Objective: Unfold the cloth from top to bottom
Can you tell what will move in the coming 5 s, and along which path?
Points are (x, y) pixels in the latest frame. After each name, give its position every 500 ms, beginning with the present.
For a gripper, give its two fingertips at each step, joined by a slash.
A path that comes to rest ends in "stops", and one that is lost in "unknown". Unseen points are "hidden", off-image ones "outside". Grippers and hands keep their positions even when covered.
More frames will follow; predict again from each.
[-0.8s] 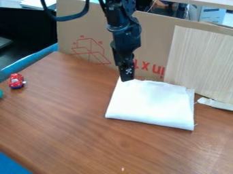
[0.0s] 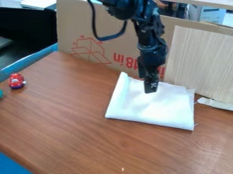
white cloth: (151, 102) (151, 102) (151, 102) (151, 102) (151, 102) (151, 102) (143, 110) (139, 113) (132, 117) (125, 126) (121, 135)
black robot gripper: (151, 92)/(143, 77) (163, 91)/(154, 77) (166, 91)/(157, 77) (163, 90)/(156, 79) (160, 90)/(156, 84) (159, 90)/(156, 87) (147, 90)/(145, 88) (126, 103)/(124, 99) (101, 126)/(99, 122) outside outside

